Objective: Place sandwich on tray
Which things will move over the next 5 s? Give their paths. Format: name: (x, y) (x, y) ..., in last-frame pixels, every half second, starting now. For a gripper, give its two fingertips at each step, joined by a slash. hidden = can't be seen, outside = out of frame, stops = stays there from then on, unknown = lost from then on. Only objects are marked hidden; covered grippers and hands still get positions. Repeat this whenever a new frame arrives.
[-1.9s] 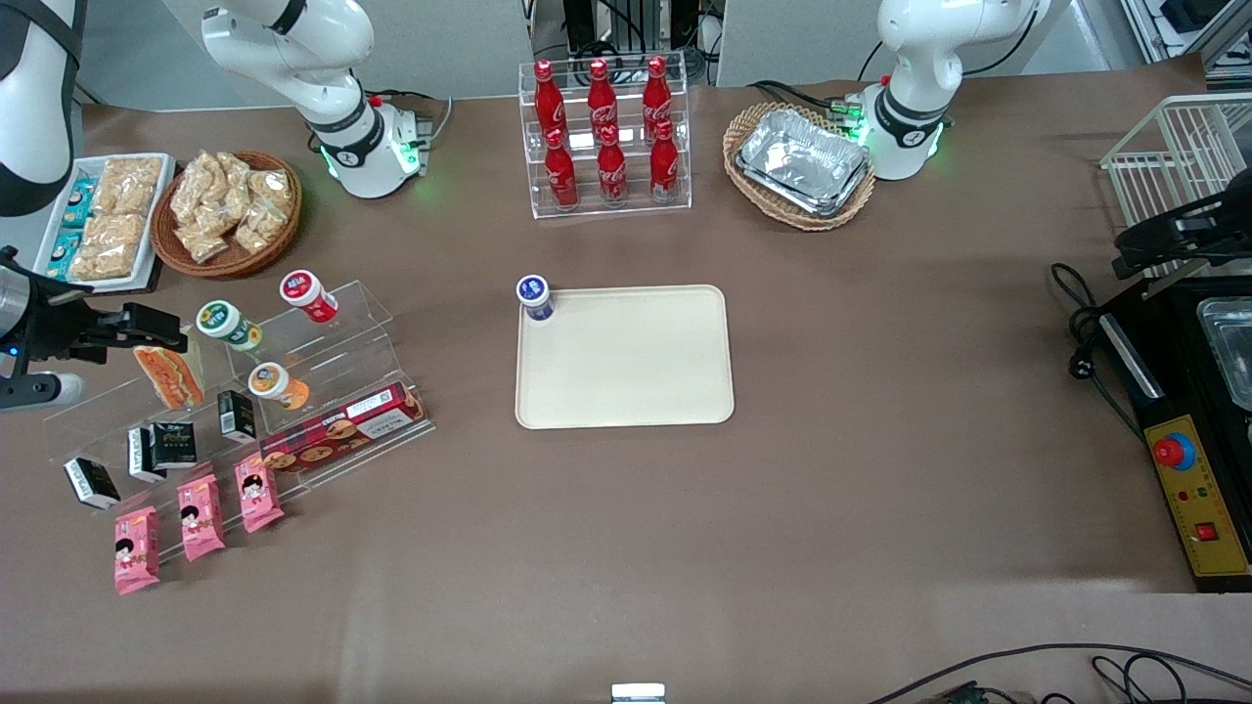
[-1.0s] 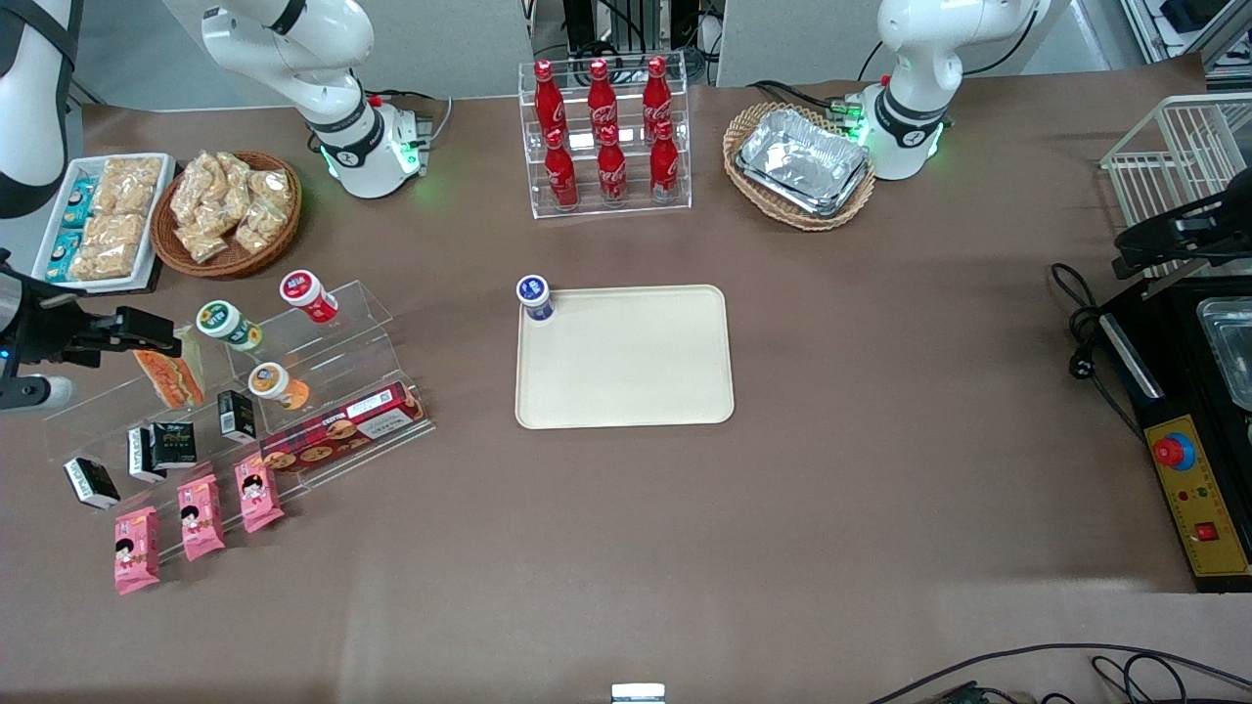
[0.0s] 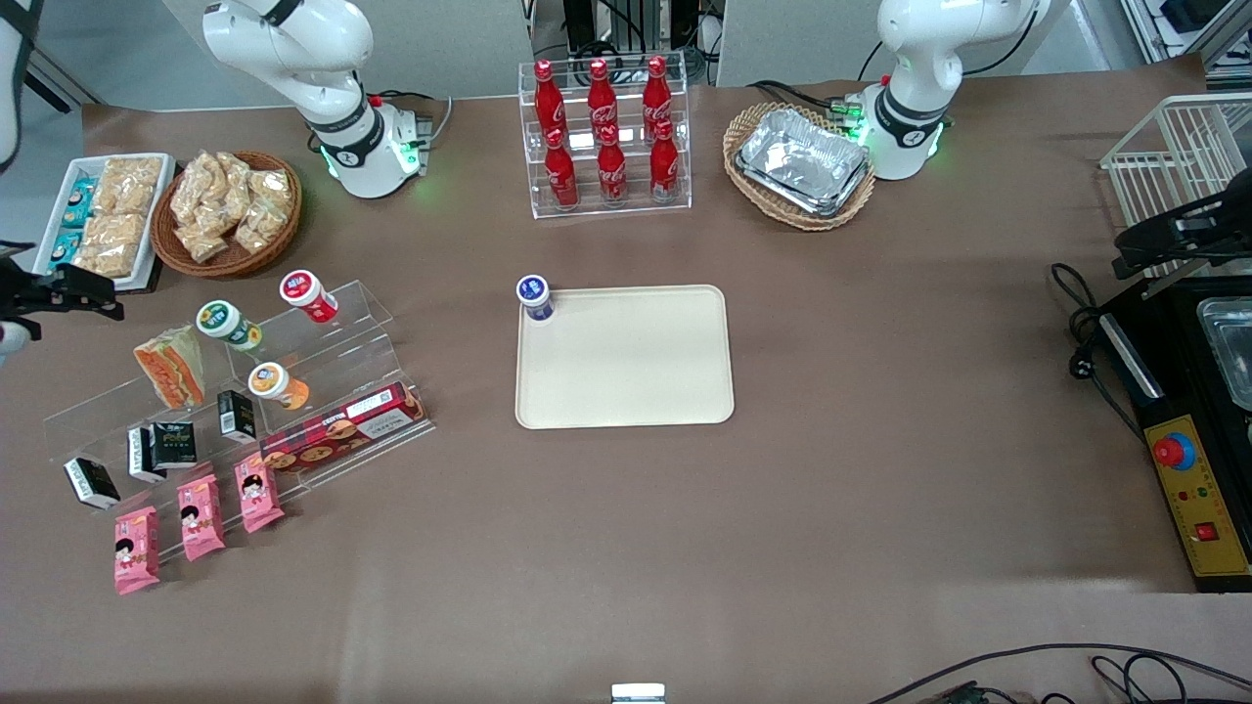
wrapped triangular sandwich: (170, 366) (170, 366) (170, 366) (170, 366) (170, 366) (170, 366) (170, 366) (169, 366) (165, 366) (127, 348) (139, 339)
gripper: (44, 332)/(120, 314) (78, 342)/(149, 322) (105, 353)/(171, 332) (117, 359)/(179, 337) (120, 362)/(181, 341) (124, 366)/(184, 345) (135, 369)/(186, 350) (143, 365)/(176, 352) (141, 362)/(166, 353) (97, 345)/(123, 334) (108, 328)/(129, 317)

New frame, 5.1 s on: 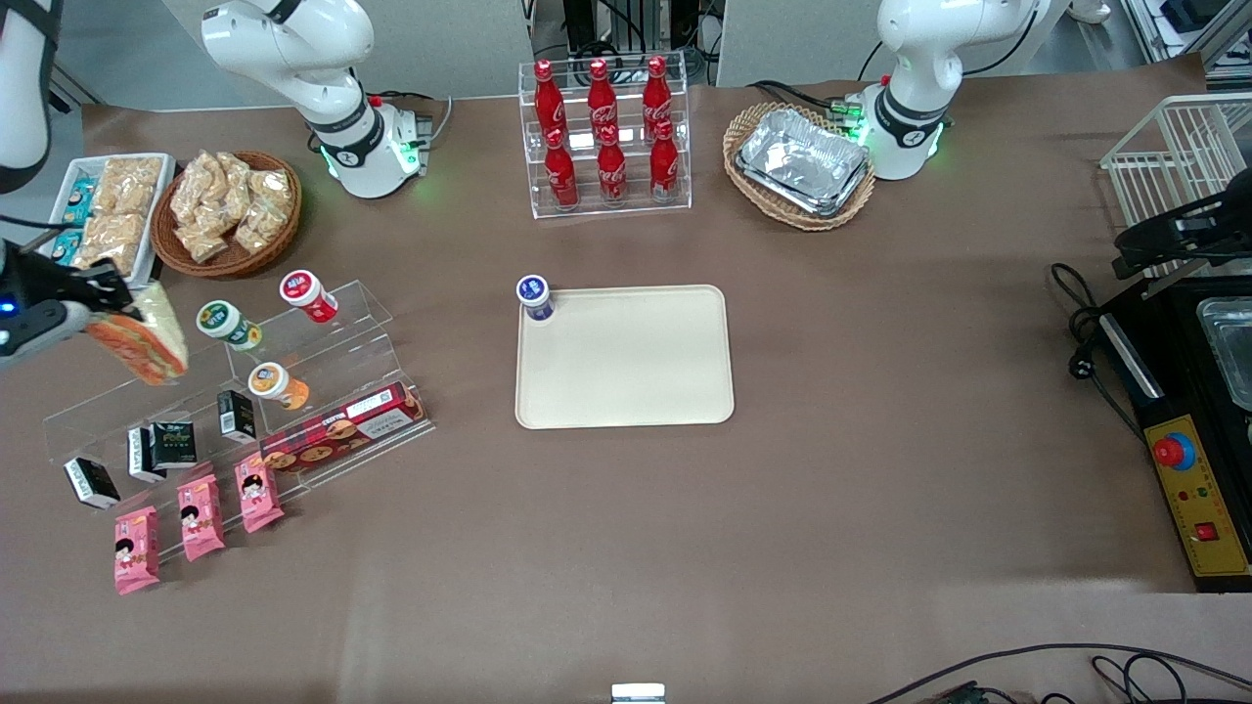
wrapped triangular sandwich: (141, 338) (262, 334) (384, 336) (476, 340) (521, 338) (539, 338) (565, 345) (591, 357) (606, 371) (614, 382) (616, 387)
gripper: (118, 328)/(138, 317) (230, 329)/(246, 314) (381, 318)/(392, 300) (449, 338)/(457, 320) (503, 331)/(508, 316) (513, 331)/(517, 319) (546, 335)/(549, 323) (581, 351)/(584, 340) (600, 370)/(602, 359) (611, 379)/(613, 367) (611, 388)/(614, 368)

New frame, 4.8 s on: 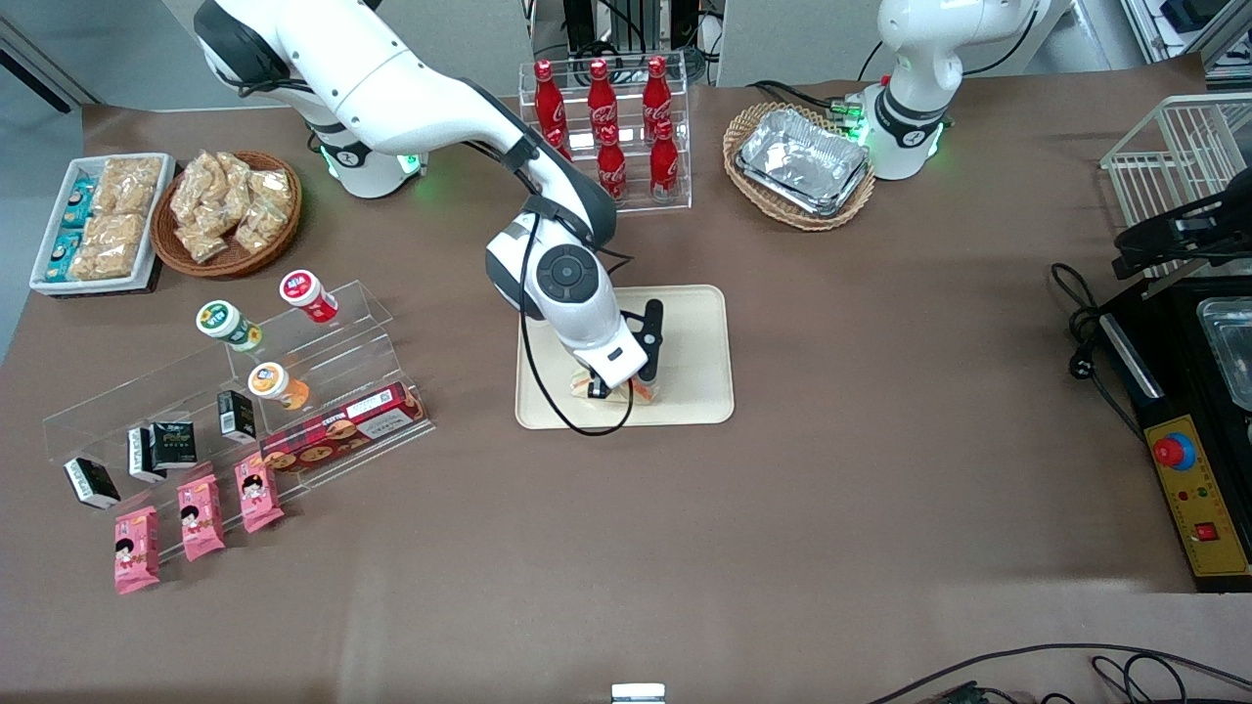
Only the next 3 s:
gripper: (611, 384)/(613, 368) (605, 405)/(612, 365) (558, 428)/(577, 375) (445, 414)/(482, 360) (356, 410)/(403, 359) (240, 414)/(296, 370) (140, 400)/(205, 365)

